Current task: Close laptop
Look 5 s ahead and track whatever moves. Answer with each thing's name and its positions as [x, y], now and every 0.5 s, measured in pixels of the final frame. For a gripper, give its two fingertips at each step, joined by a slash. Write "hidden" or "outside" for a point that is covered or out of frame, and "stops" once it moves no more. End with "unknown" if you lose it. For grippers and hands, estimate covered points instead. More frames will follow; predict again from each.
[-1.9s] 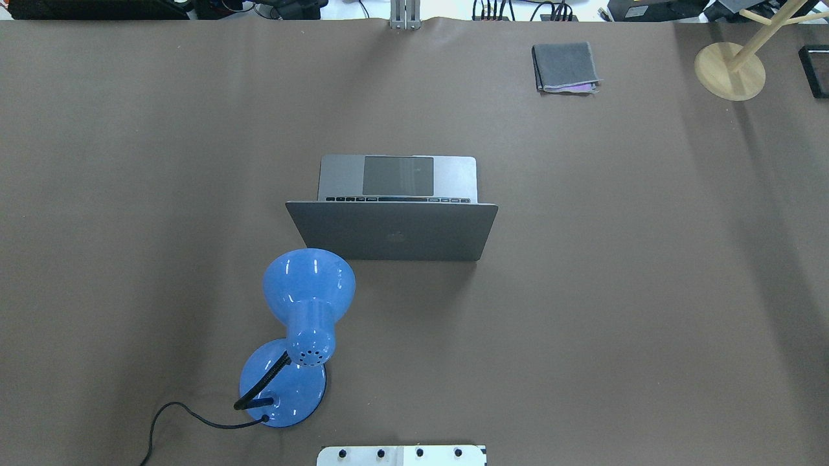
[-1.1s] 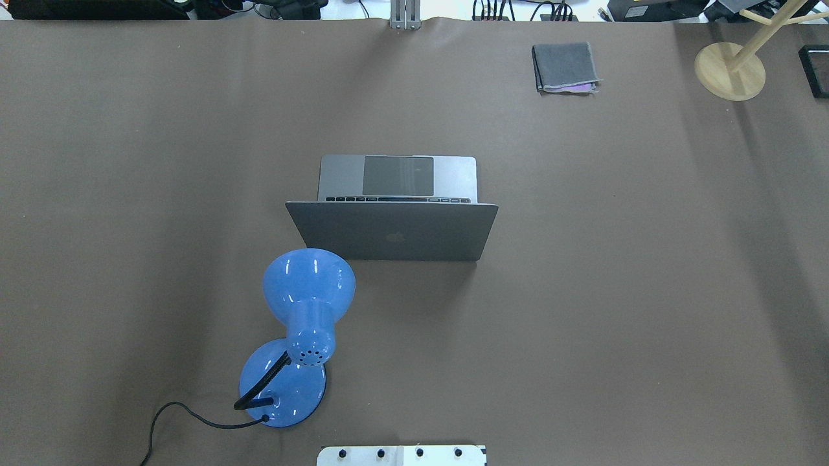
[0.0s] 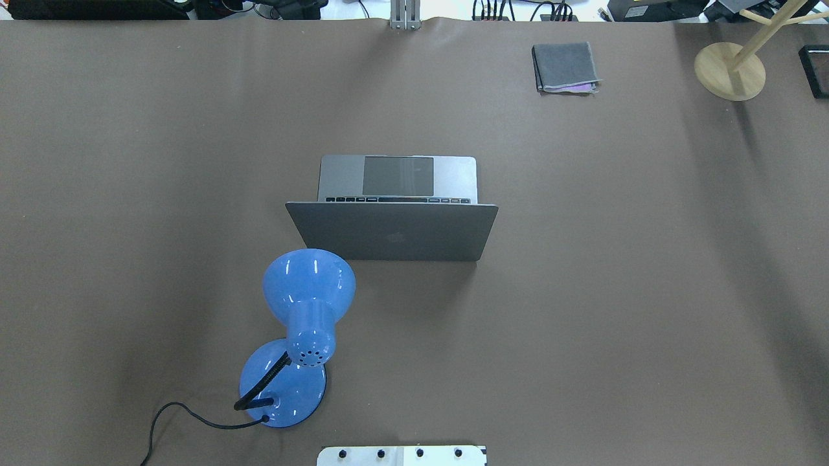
robot's left gripper: outside outside outside/[15, 90] [138, 122]/[172, 124] [221, 154]/[261, 150] [268, 195]/[295, 193] [299, 220]/[299, 220] [300, 225]/[300, 225] [304, 229]/[304, 229] [307, 229]/[307, 229] [320, 218]/[320, 218]
robot's right gripper: outside outside outside [732, 168]/[787, 176] [638, 209]/[693, 224] [588, 239]/[623, 247] [559, 266]/[559, 266] [504, 274]/[504, 274] [474, 242]/[474, 242] [470, 210]/[470, 210] [471, 198]/[471, 198]

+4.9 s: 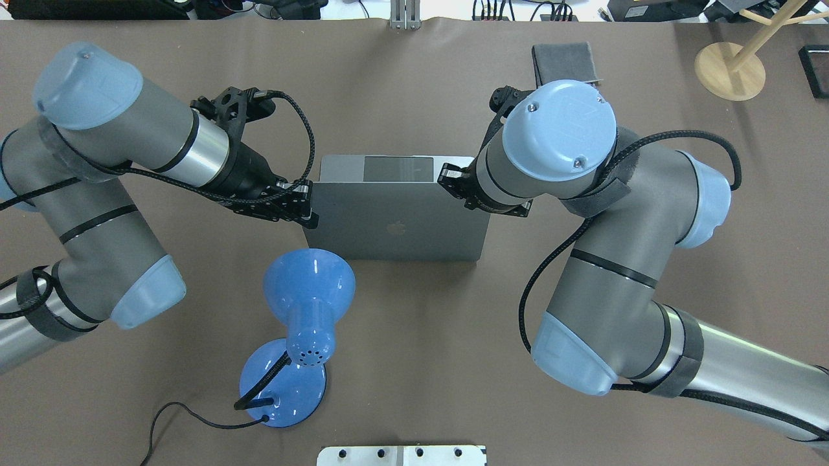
robot's left gripper: [315, 222]/[315, 222] [329, 205]/[329, 205] [332, 182]/[332, 182] [332, 159]/[332, 159] [335, 147]/[335, 147] [330, 145]/[330, 145] [325, 147]/[325, 147] [327, 159]/[327, 159] [327, 166]/[327, 166] [324, 157]/[325, 157] [270, 130]/[282, 131]
robot's right gripper: [470, 202]/[470, 202] [469, 185]/[469, 185] [464, 173]/[464, 173] [467, 164]/[467, 164] [460, 159]/[460, 159] [454, 156]/[454, 156] [453, 155]/[453, 155] [455, 160]/[455, 160] [455, 165]/[455, 165] [462, 149]/[462, 149] [535, 135]/[547, 139]

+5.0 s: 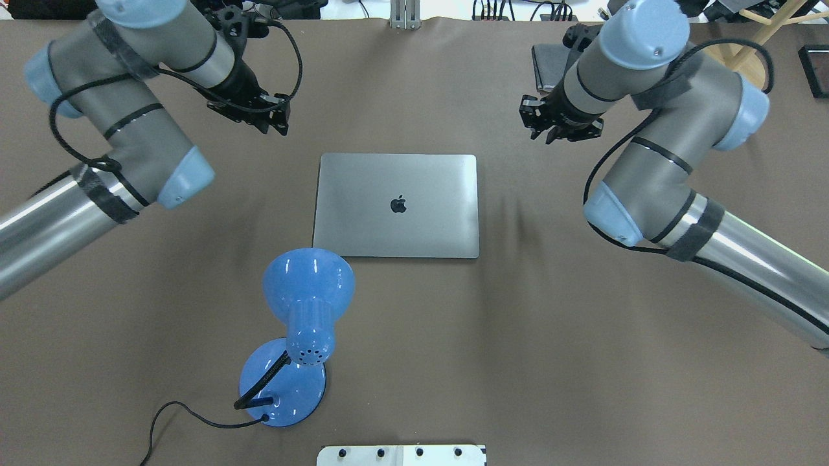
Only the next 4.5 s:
robot's left gripper: [270, 130]/[282, 131] [83, 90]/[128, 105] outside outside outside outside outside outside outside outside
robot's right gripper: [535, 135]/[547, 139] [685, 154]/[733, 156] outside outside outside outside outside outside stops

